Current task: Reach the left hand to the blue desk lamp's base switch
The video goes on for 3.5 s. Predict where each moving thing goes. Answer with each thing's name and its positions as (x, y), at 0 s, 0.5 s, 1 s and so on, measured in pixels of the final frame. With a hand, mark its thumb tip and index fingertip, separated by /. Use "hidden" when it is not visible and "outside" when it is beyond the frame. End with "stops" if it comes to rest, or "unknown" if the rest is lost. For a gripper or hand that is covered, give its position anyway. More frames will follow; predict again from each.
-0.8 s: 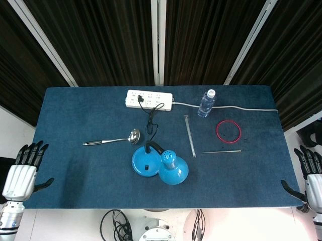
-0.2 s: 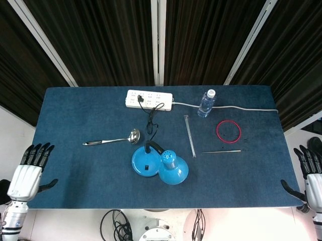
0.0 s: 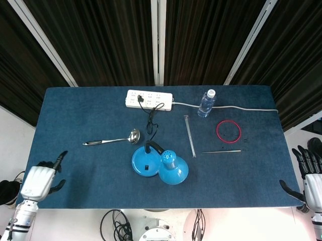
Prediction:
left robot hand: (64, 180)/(67, 151) (103, 186)/(116, 164) (120, 188)/(135, 168) (127, 186)/(143, 166) (131, 186)/(147, 167) (131, 187)/(147, 168) stops
right robot hand: (280, 181)/(293, 149) (280, 181)/(291, 149) (280, 180)/(292, 149) (283, 179)/(296, 148) (286, 179)/(301, 147) stops

